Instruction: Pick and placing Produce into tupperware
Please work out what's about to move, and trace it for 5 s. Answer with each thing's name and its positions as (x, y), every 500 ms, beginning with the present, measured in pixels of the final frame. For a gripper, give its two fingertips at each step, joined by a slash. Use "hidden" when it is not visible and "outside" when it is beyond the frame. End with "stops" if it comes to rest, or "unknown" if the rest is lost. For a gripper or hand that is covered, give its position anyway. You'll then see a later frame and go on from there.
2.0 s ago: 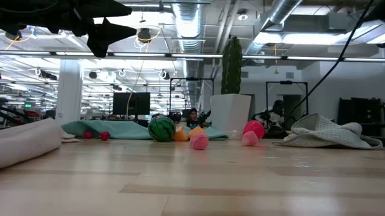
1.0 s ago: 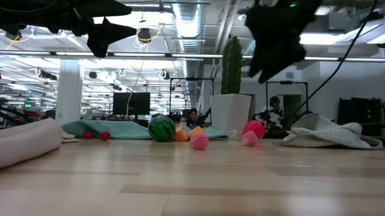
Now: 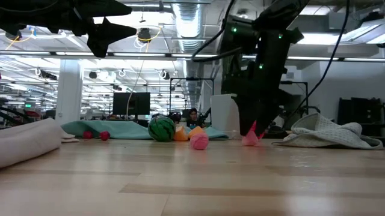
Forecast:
robot's right gripper: (243, 133)/(257, 133) (242, 137)/(255, 138) (247, 137)/(251, 137) (254, 118)/(258, 118) (247, 56)/(249, 61) outside outside outside outside outside (227, 2)/(216, 28)

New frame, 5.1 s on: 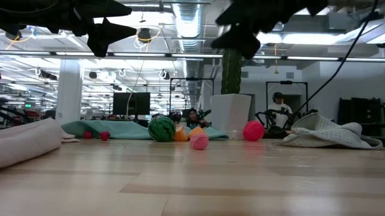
small pink toy fruit: (199, 141) (199, 141) (199, 141) (202, 141) (202, 111) hidden hidden hidden hidden hidden hidden
robot's right gripper: (220, 22)/(214, 44) (207, 87)/(212, 104) (195, 121)/(206, 129) (196, 138)/(207, 143) (198, 127)/(201, 129) (220, 20)/(219, 32) outside outside outside outside/(325, 2) outside

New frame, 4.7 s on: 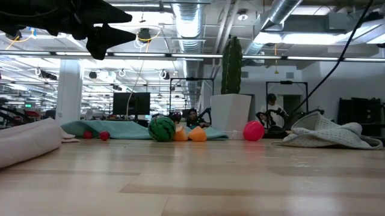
robot's left gripper: (137, 37)/(133, 21) (137, 41)/(135, 27) (136, 45)/(136, 32) stops
robot's right gripper: outside outside outside outside (279, 42)/(283, 53) (285, 73)/(293, 81) (263, 94)/(277, 104) (251, 104)/(269, 110) (243, 111)/(263, 113) (248, 129)/(268, 127) (246, 130)/(264, 130)

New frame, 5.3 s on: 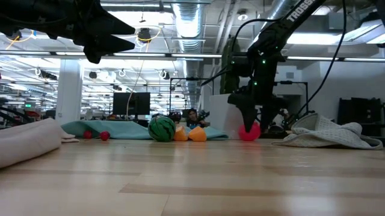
round red toy fruit: (249, 131) (244, 131) (241, 131) (239, 131) (239, 131) (238, 131) (235, 131) (233, 131) (232, 131) (238, 120) (251, 96)
robot's right gripper: (247, 130)/(262, 130) (246, 130)/(257, 130) (244, 130)/(254, 129) (234, 126)/(251, 123) (231, 125)/(247, 123) (230, 125)/(246, 124) (230, 139)/(246, 137) (221, 135)/(237, 134) (225, 136)/(238, 135) (225, 137)/(237, 136) (253, 92)/(264, 100)

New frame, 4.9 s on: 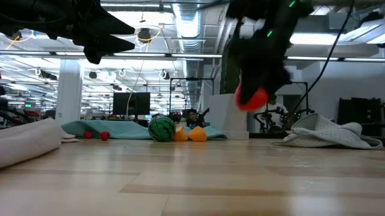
robot's right gripper: (242, 105)/(253, 110) (333, 24)/(332, 55) outside outside outside (230, 14)/(239, 57) (167, 66)/(189, 86) (177, 16)/(191, 42) outside outside (320, 1)/(297, 31)

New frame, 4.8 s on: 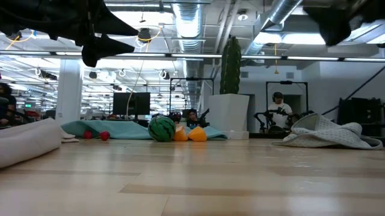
robot's left gripper: (135, 49)/(138, 35) (135, 50)/(139, 36) (138, 63)/(146, 50) (142, 85)/(154, 77) (138, 98)/(155, 89) (131, 95)/(150, 86) (145, 107)/(172, 97) (148, 119)/(180, 109) (143, 120)/(177, 111) (144, 131)/(177, 124) (145, 141)/(177, 135)
robot's right gripper: outside/(306, 6) (304, 28)/(293, 49) (299, 36)/(293, 56) (299, 36)/(293, 56) (299, 35)/(293, 56) (299, 36)/(293, 56) (299, 39)/(293, 59) (299, 45)/(293, 63) (299, 47)/(293, 65) (299, 52)/(294, 69) (300, 59)/(295, 74)

